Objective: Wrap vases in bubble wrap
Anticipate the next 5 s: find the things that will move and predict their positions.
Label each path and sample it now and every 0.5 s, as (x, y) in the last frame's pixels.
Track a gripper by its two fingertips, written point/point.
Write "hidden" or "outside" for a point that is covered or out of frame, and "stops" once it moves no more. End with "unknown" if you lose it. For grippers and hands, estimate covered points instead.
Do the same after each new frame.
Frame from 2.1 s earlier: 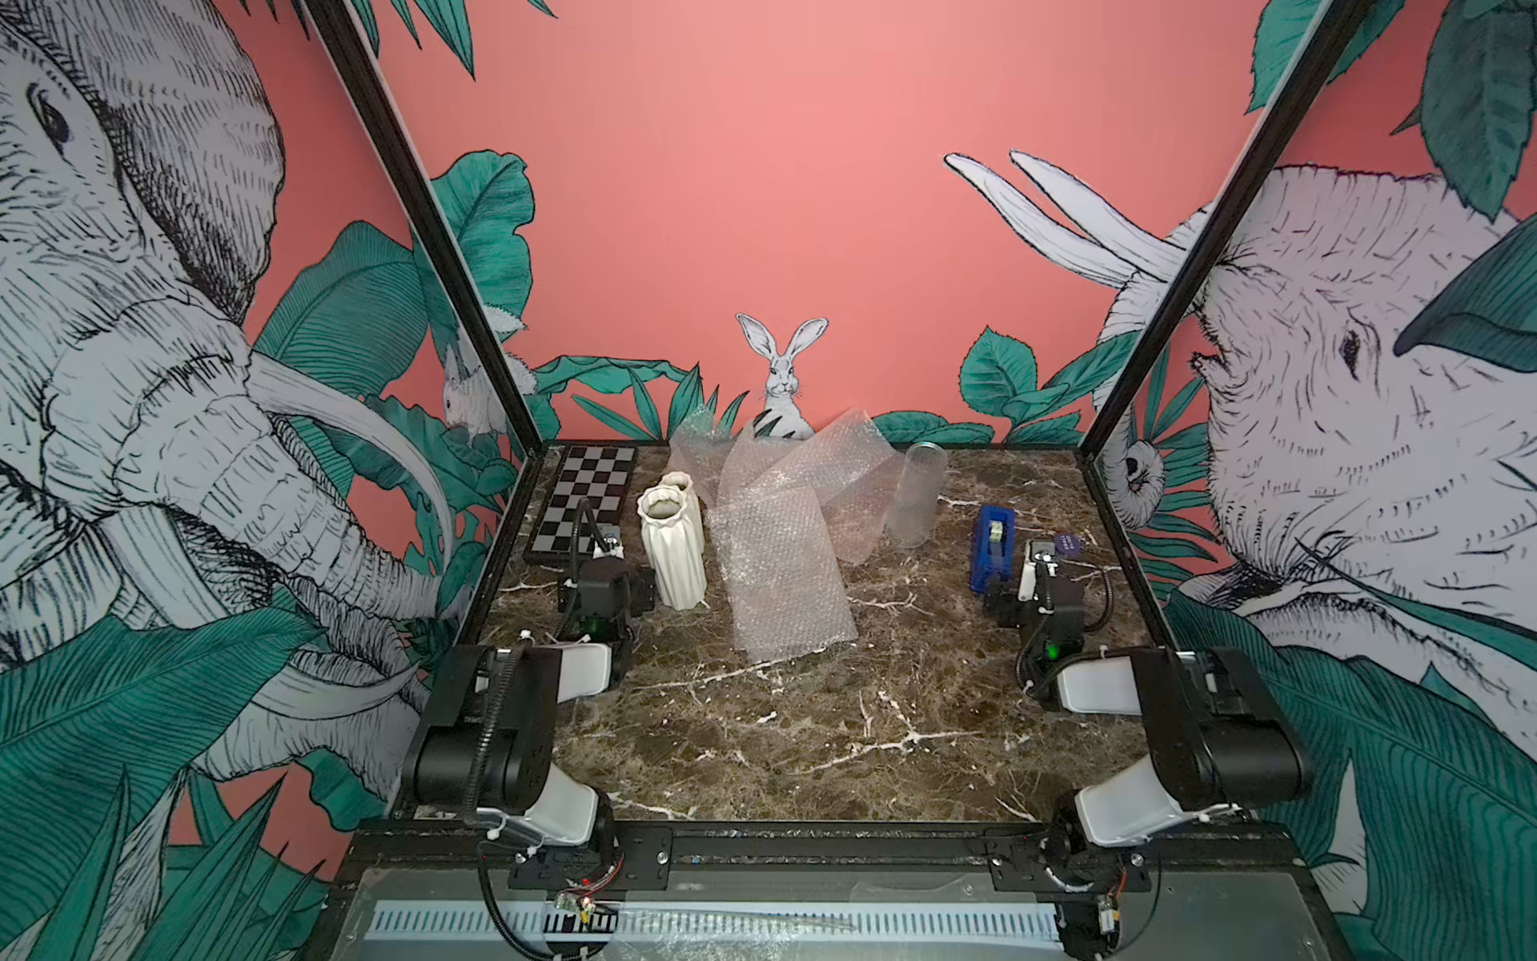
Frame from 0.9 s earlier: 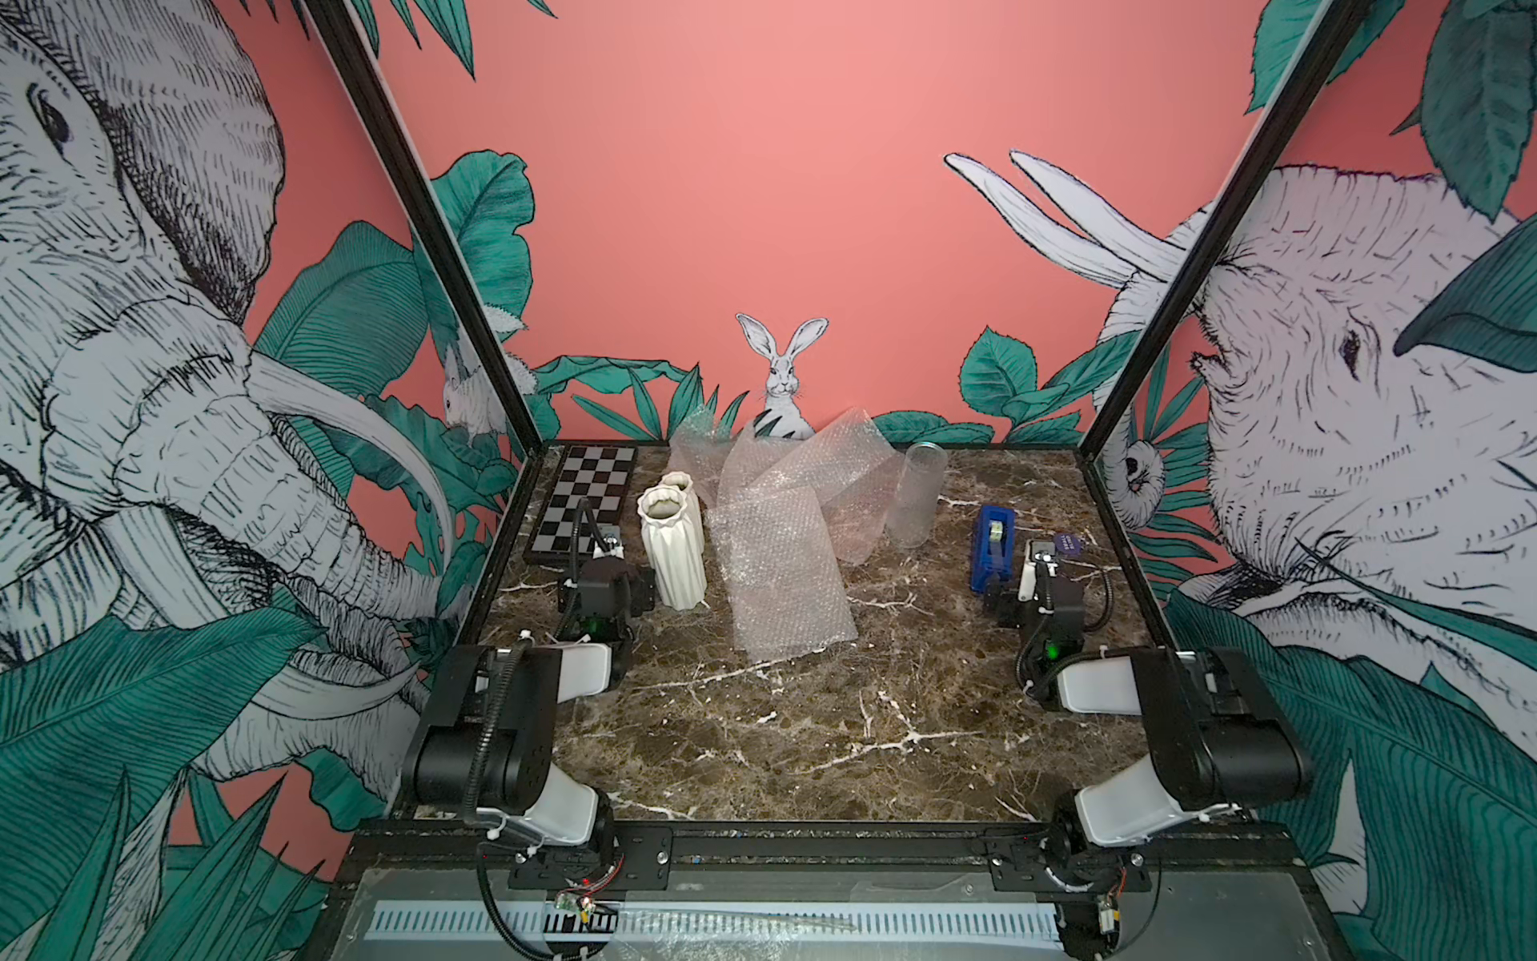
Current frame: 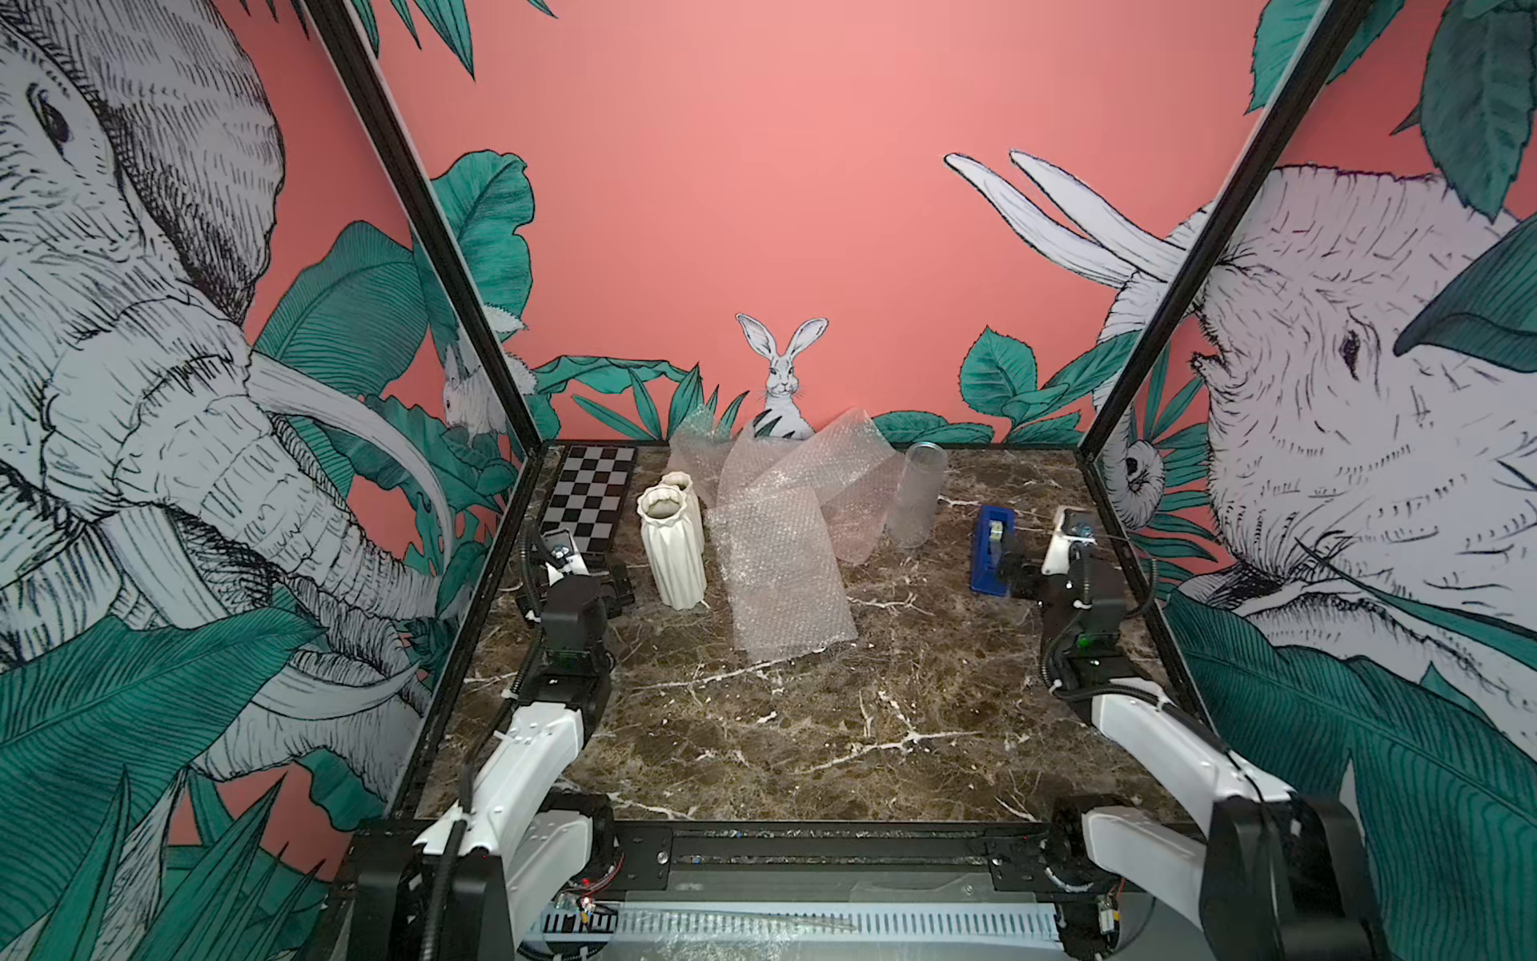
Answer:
bubble wrap sheet: (780, 572) (780, 572) (780, 572) (780, 572) (780, 572) (780, 572) (776, 584) (786, 608) (829, 622) (836, 627) (816, 637)
robot's left gripper: (541, 577)/(605, 558) (542, 601)/(603, 569) (530, 613)/(594, 582) (520, 622)/(584, 588) (516, 630)/(581, 595) (515, 634)/(580, 598) (548, 626)/(609, 599) (626, 625)/(674, 617) (742, 636)/(789, 654) (747, 651)/(789, 666) (771, 693)/(813, 711)
robot's right gripper: (1006, 535)/(1067, 543) (919, 557)/(971, 561) (777, 637)/(817, 611) (733, 657)/(767, 628) (741, 666)/(764, 645) (754, 654)/(754, 654) (765, 604)/(766, 604) (901, 600)/(901, 600) (957, 637)/(964, 638) (920, 637)/(960, 643) (887, 641)/(923, 645)

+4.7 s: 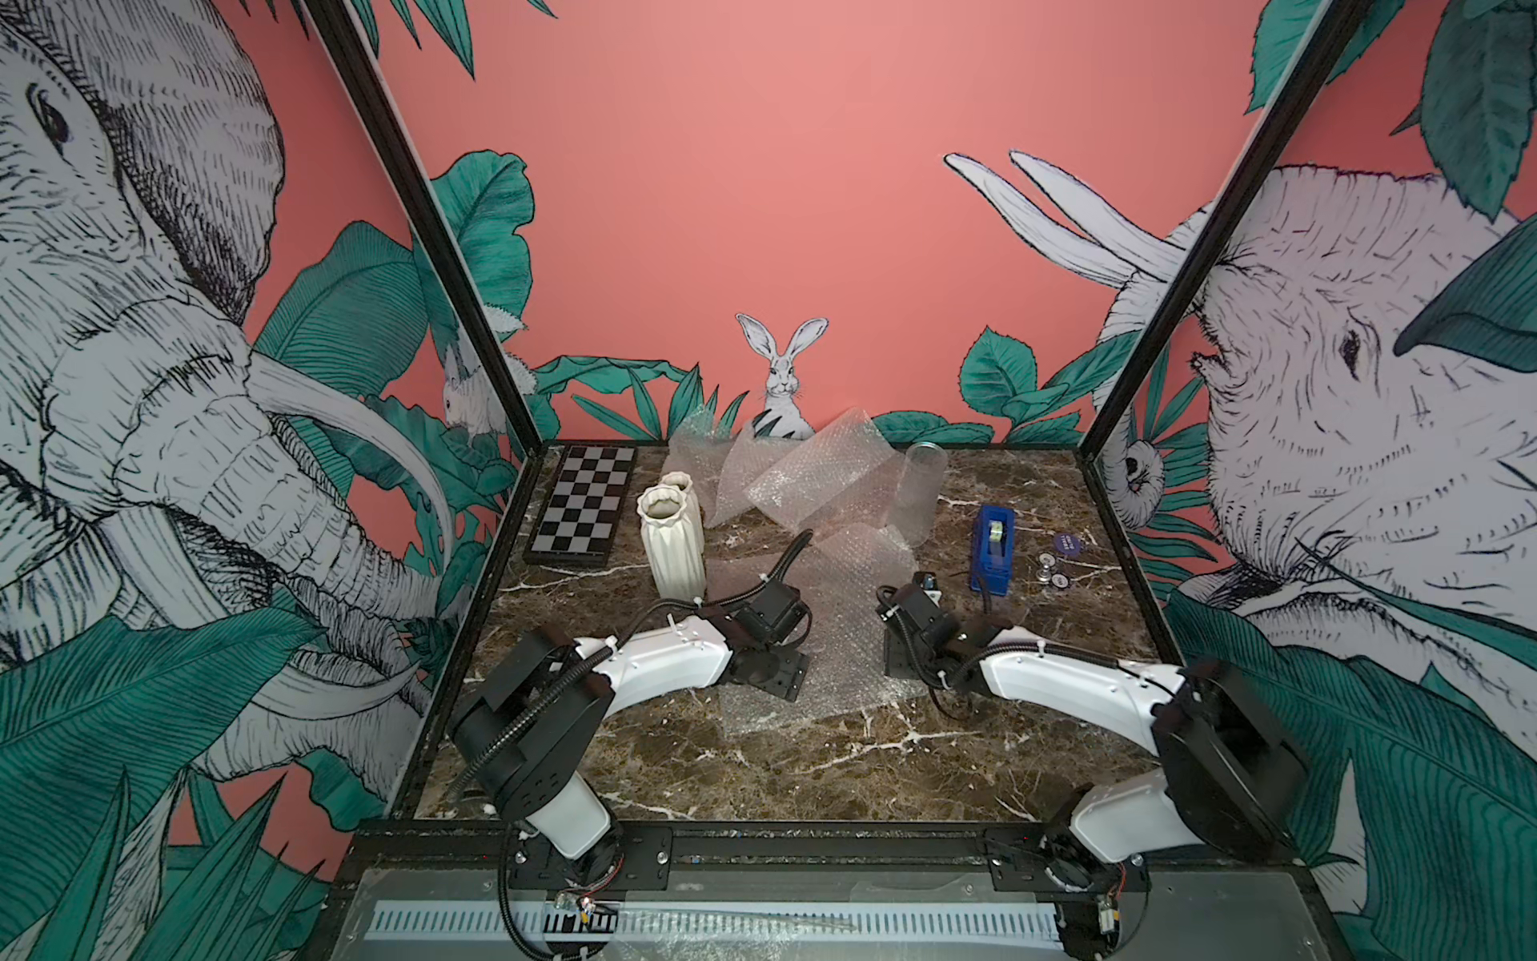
bubble wrap sheet: (833, 627) (804, 644) stops
robot's left gripper: (756, 663)/(798, 679) (784, 717)/(827, 738) (744, 650)/(793, 662) (738, 671)/(783, 683) (749, 699)/(799, 710) (765, 672)/(817, 682) (652, 540)/(719, 538) (588, 534)/(639, 505) (601, 525)/(644, 493) (617, 526)/(654, 496) (621, 526)/(657, 496)
robot's right gripper: (893, 648)/(931, 652) (878, 631)/(913, 634) (875, 615)/(910, 616) (877, 646)/(913, 649) (858, 609)/(892, 609) (855, 586)/(891, 584) (795, 590)/(843, 572) (716, 595)/(758, 561) (668, 566)/(707, 527) (651, 562)/(688, 524) (649, 557)/(679, 526)

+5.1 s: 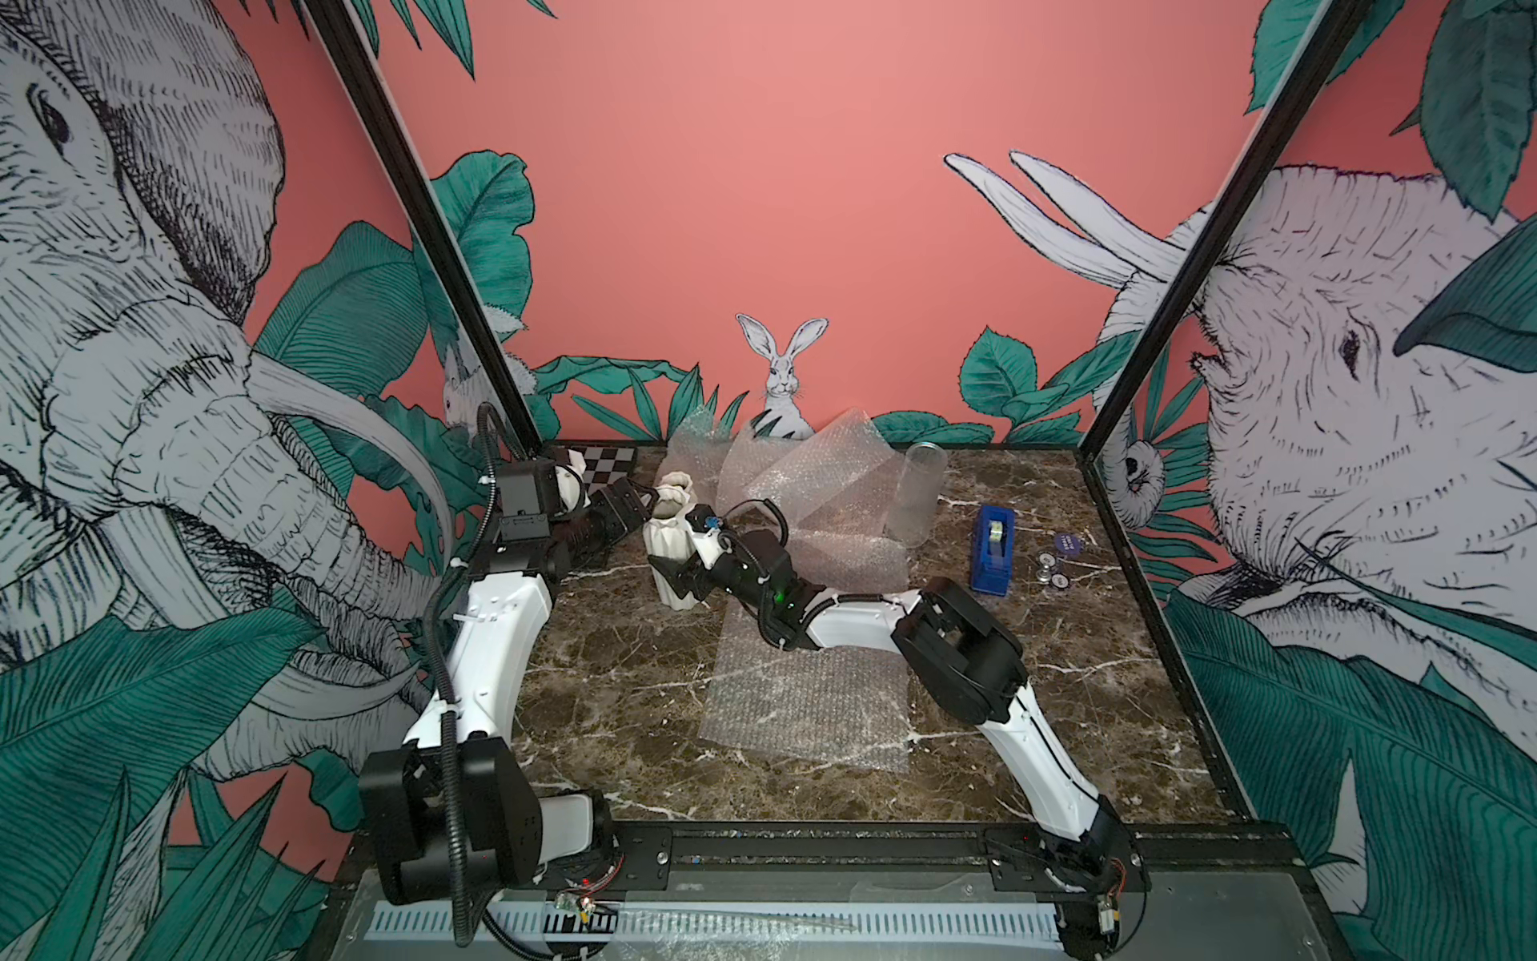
large white ribbed vase: (675, 548) (701, 562) (813, 629) (841, 682) (825, 701) (817, 700) (814, 695) stops
robot's left gripper: (618, 525)/(655, 495) (571, 524)/(617, 492) (635, 593)/(681, 571) (640, 633)/(685, 610) (638, 640)/(684, 617) (639, 638)/(685, 616) (664, 641)/(706, 624) (696, 652)/(736, 644) (706, 658)/(745, 651) stops
robot's right gripper: (651, 559)/(681, 528) (677, 567)/(708, 534) (802, 631)/(832, 589) (817, 707)/(836, 656) (792, 710)/(808, 659) (788, 712)/(802, 663) (793, 718)/(812, 658) (803, 722)/(824, 666) (806, 777)/(817, 734) (816, 768)/(822, 739) (824, 744)/(824, 744)

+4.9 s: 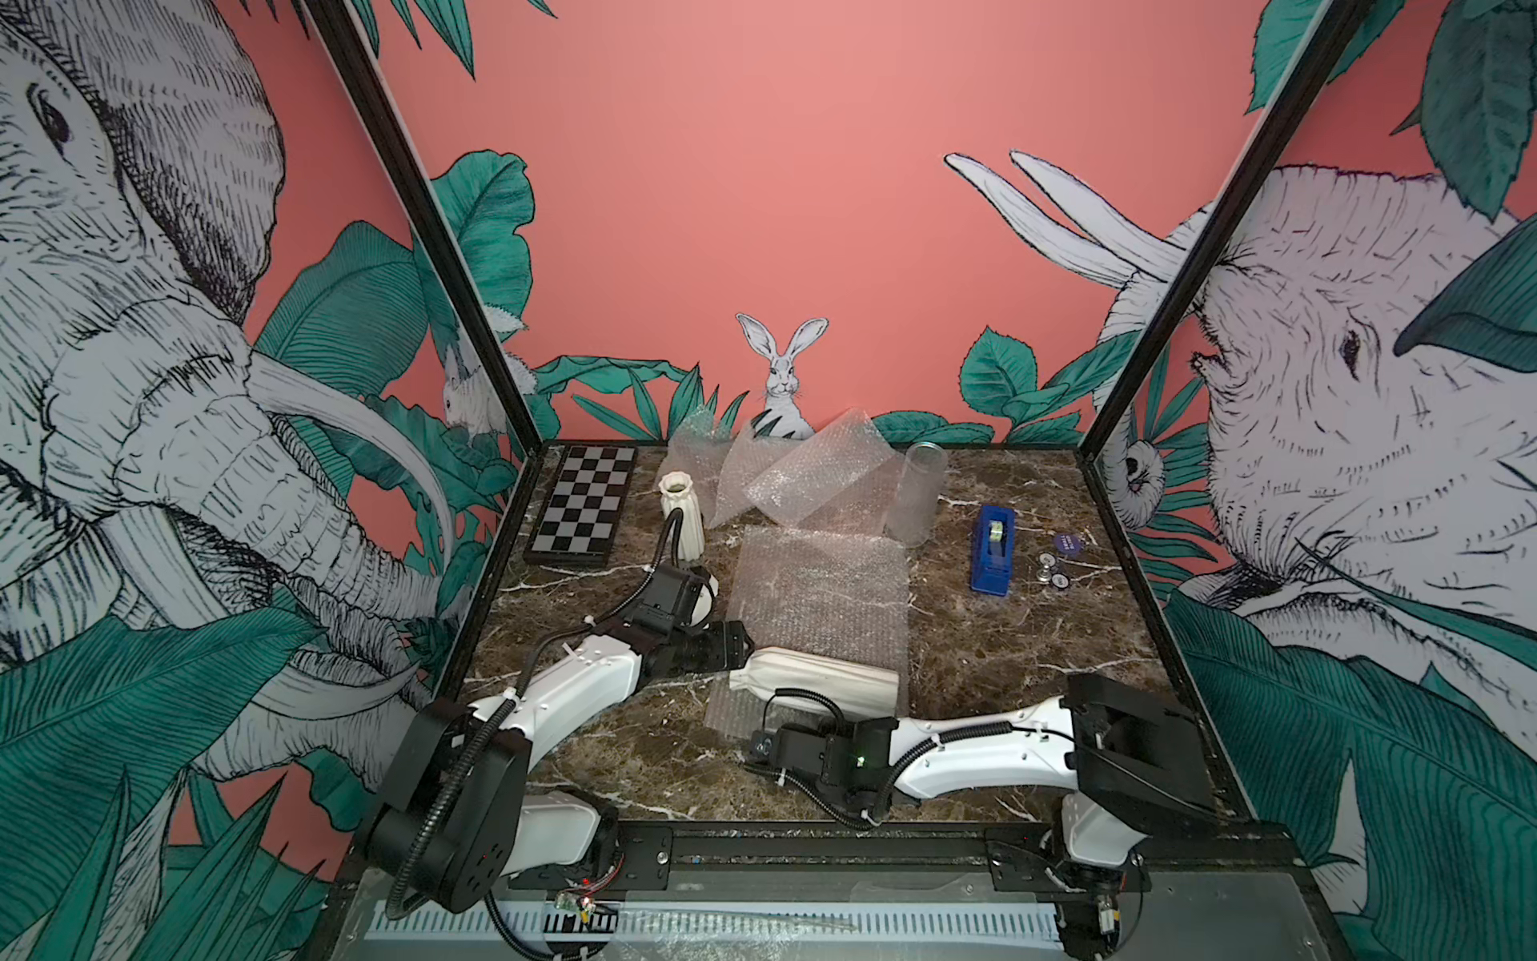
robot's left gripper: (712, 655)/(752, 648) (715, 648)/(756, 644) (717, 648)/(759, 646) (717, 648)/(759, 647) (718, 647)/(760, 646) (716, 638)/(760, 637) (694, 620)/(744, 622) (693, 636)/(743, 638) (685, 646)/(738, 651) (700, 674)/(753, 677) (701, 668)/(754, 666)
robot's right gripper: (825, 748)/(825, 746) (822, 731)/(823, 731) (828, 709)/(828, 709) (831, 693)/(831, 693) (830, 686)/(836, 675) (830, 680)/(841, 661) (828, 674)/(837, 659) (834, 668)/(836, 664) (835, 664)/(837, 660) (833, 662)/(835, 657) (832, 659)/(839, 646)

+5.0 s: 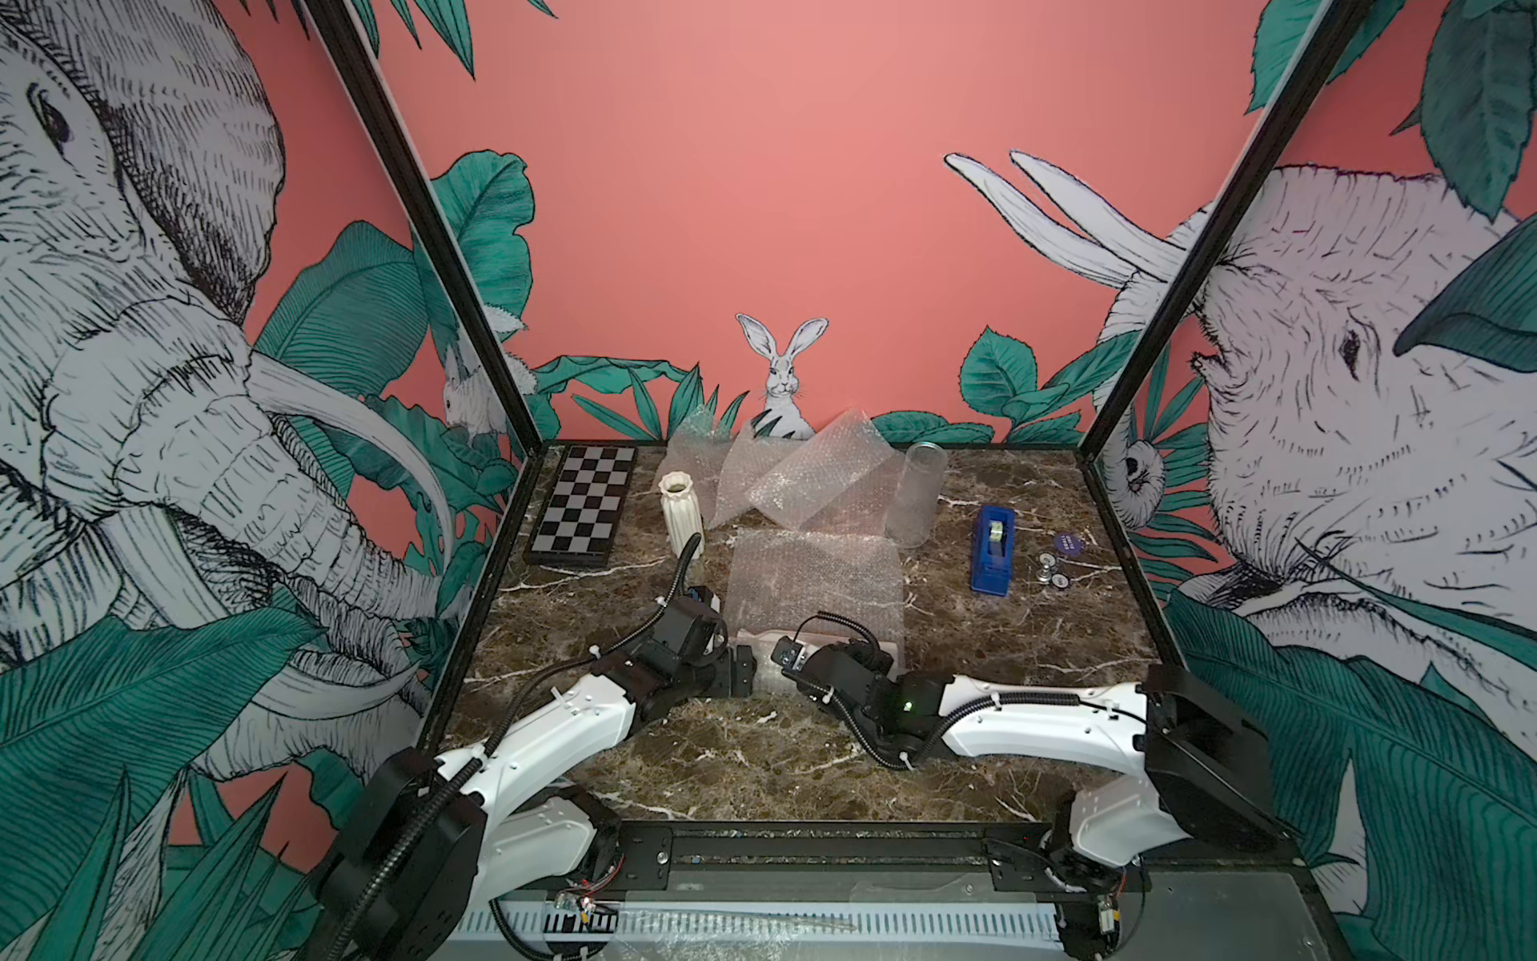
robot's left gripper: (701, 668)/(754, 666) (703, 658)/(757, 655) (706, 651)/(760, 648) (709, 645)/(763, 642) (712, 638)/(765, 637) (715, 622)/(768, 620) (707, 613)/(761, 614) (721, 634)/(776, 638) (731, 625)/(785, 627) (733, 619)/(787, 621) (735, 613)/(789, 615)
robot's right gripper: (832, 659)/(839, 646) (825, 673)/(849, 629) (816, 712)/(830, 656) (824, 694)/(839, 645) (828, 686)/(848, 638) (820, 678)/(836, 642) (821, 668)/(836, 641) (818, 664)/(834, 638) (818, 662)/(836, 635) (836, 669)/(865, 629) (824, 686)/(848, 634)

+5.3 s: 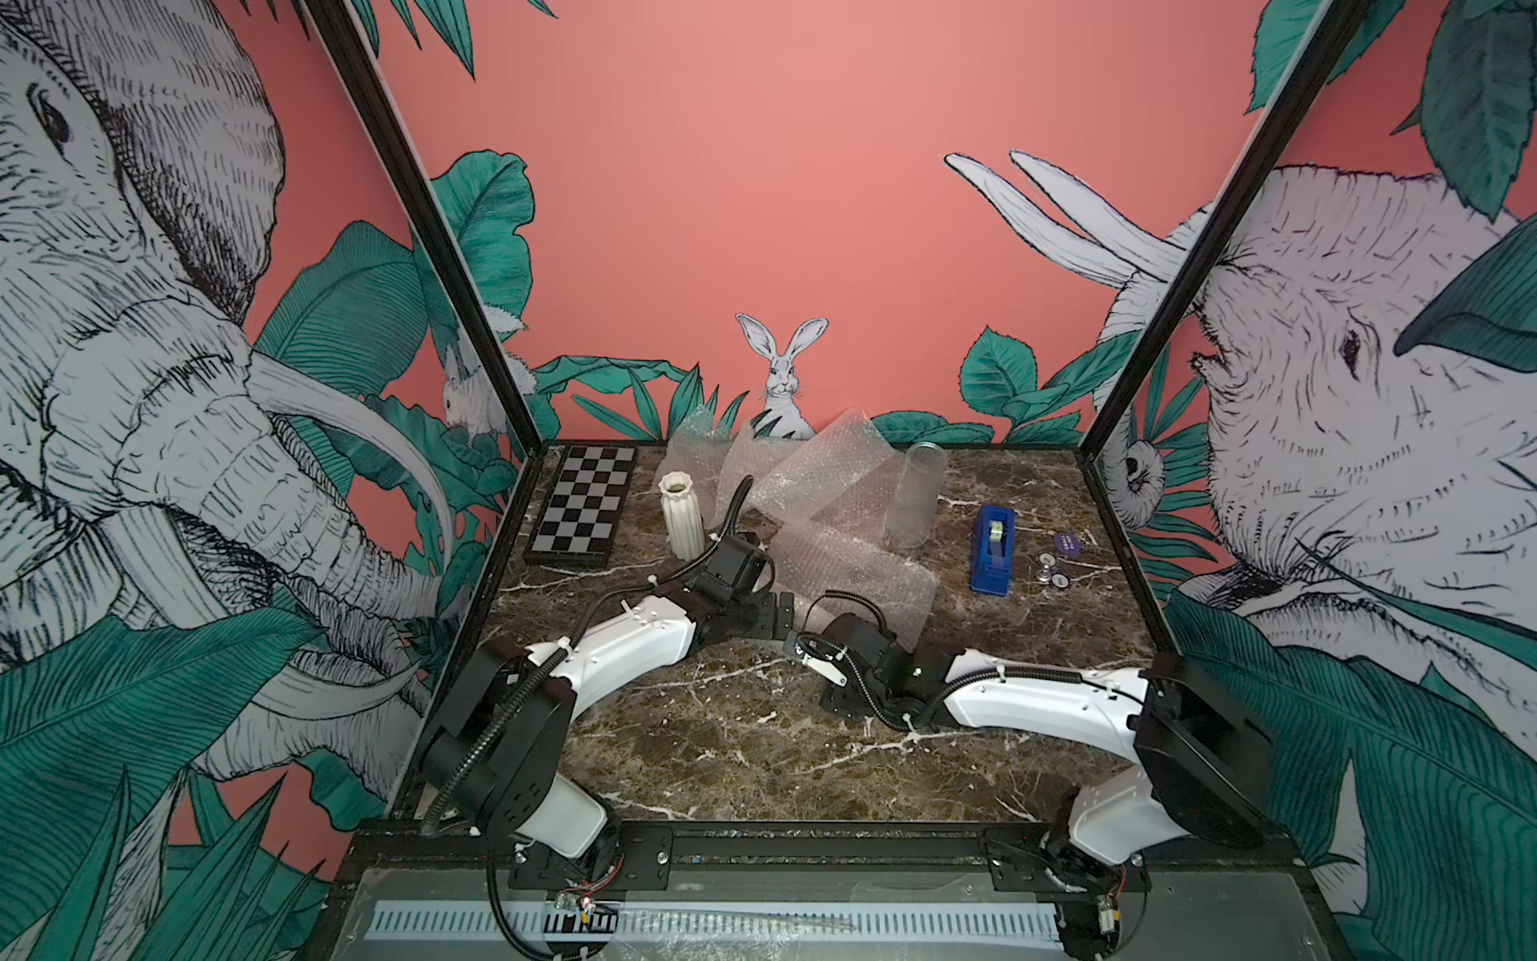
large white ribbed vase: (831, 649) (829, 641) (824, 632) (810, 643) (799, 652) stops
bubble wrap sheet: (843, 610) (843, 608) (843, 608) (831, 620) (821, 630) stops
robot's left gripper: (735, 612)/(789, 614) (736, 599)/(790, 600) (719, 593)/(774, 592) (704, 594)/(759, 591) (698, 607)/(753, 603) (716, 607)/(768, 601) (723, 601)/(775, 597) (725, 599)/(778, 597) (725, 599)/(778, 597) (726, 599)/(780, 597) (738, 581)/(792, 579)
robot's right gripper: (829, 686)/(851, 635) (832, 680)/(858, 631) (831, 676)/(859, 634) (816, 688)/(844, 652) (797, 693)/(829, 666) (791, 688)/(823, 669) (795, 689)/(832, 670) (824, 694)/(866, 672) (798, 687)/(845, 647) (793, 702)/(835, 663) (805, 689)/(844, 663)

